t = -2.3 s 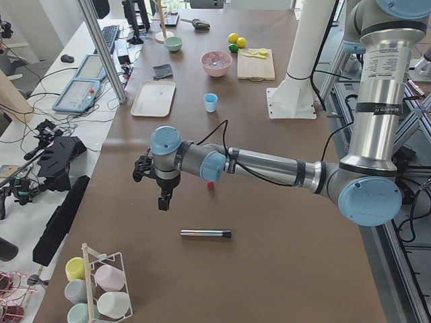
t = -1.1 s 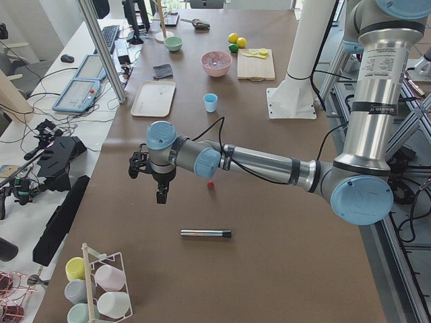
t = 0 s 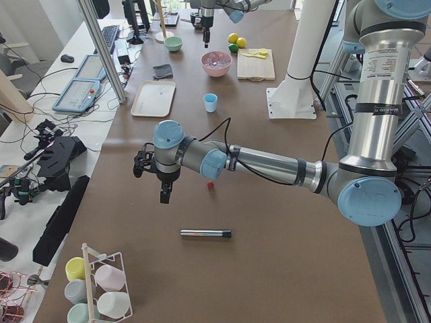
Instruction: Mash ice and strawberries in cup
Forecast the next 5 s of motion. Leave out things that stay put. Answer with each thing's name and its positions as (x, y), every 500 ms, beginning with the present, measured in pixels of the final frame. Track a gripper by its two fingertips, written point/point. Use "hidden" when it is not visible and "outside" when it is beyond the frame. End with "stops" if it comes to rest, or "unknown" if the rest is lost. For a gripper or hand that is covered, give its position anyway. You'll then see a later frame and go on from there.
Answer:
clear ice cube: (220, 65) (220, 65) (220, 65) (220, 65) (220, 65) (220, 65) (220, 65) (220, 65) (217, 66) (214, 66) (212, 70)
robot's left gripper: (166, 201)/(170, 179) (166, 199)/(170, 178) (166, 199)/(170, 177) (165, 199)/(170, 177) (166, 199)/(170, 177) (166, 198)/(170, 177) (168, 199)/(172, 177) (171, 200)/(175, 178) (171, 200)/(175, 178) (174, 202)/(177, 180) (175, 203)/(178, 181)
robot's right gripper: (205, 45)/(204, 39) (208, 56)/(206, 49) (214, 61)/(212, 54) (217, 62)/(216, 59) (219, 64)/(219, 60) (221, 66)/(220, 62) (221, 66)/(220, 62) (219, 65)/(219, 62) (217, 62)/(217, 60) (213, 63)/(213, 61) (208, 69)/(208, 67)

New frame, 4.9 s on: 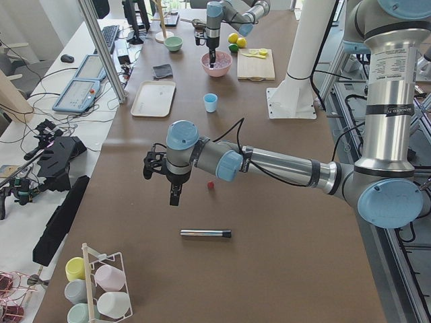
clear ice cube: (212, 67) (212, 77) (212, 88) (212, 96) hidden hidden hidden hidden hidden hidden hidden
robot's left gripper: (174, 203)/(178, 181) (174, 204)/(178, 182) (175, 207)/(178, 185) (177, 211)/(179, 188) (177, 213)/(179, 190) (175, 213)/(177, 190) (174, 212)/(176, 189) (172, 210)/(175, 187) (169, 207)/(172, 184) stops
robot's right gripper: (209, 67)/(209, 65) (208, 79)/(208, 77) (210, 91)/(210, 88) (210, 95)/(210, 93) (210, 97)/(210, 93) (211, 85)/(210, 77) (211, 68)/(211, 61) (214, 62)/(214, 54) (215, 62)/(216, 53) (216, 62)/(217, 54) (221, 64)/(221, 56)

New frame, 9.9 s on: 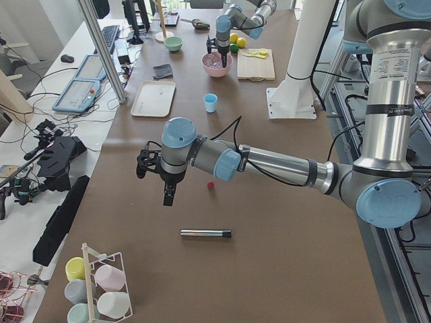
clear ice cube: (224, 67) (224, 67) (224, 67) (224, 66) (225, 66) (223, 68) (217, 72) (211, 76) (207, 83) (205, 90) (207, 97)
robot's right gripper: (223, 66)/(223, 61) (222, 64)/(222, 60) (223, 65)/(222, 60) (223, 65)/(223, 61) (224, 65)/(223, 61) (223, 65)/(223, 61) (219, 62)/(219, 59) (212, 68)/(212, 65) (203, 81)/(204, 78) (202, 89)/(203, 86) (204, 95)/(205, 92)

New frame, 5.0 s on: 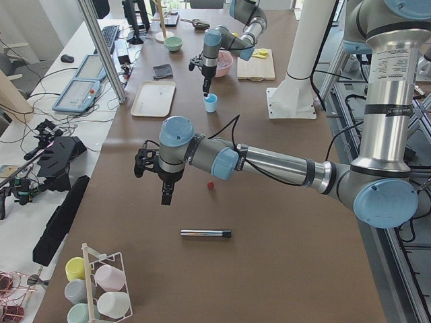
robot's left gripper: (166, 202)/(169, 179) (166, 203)/(169, 180) (165, 202)/(168, 180) (163, 201)/(167, 178) (161, 198)/(165, 176) (157, 196)/(162, 174) stops
robot's right gripper: (204, 95)/(205, 92) (203, 87)/(205, 80) (212, 65)/(213, 57) (217, 62)/(217, 55) (221, 66)/(222, 59) (226, 69)/(226, 63) (226, 70)/(227, 64) (226, 70)/(227, 64) (226, 68)/(226, 65) stops

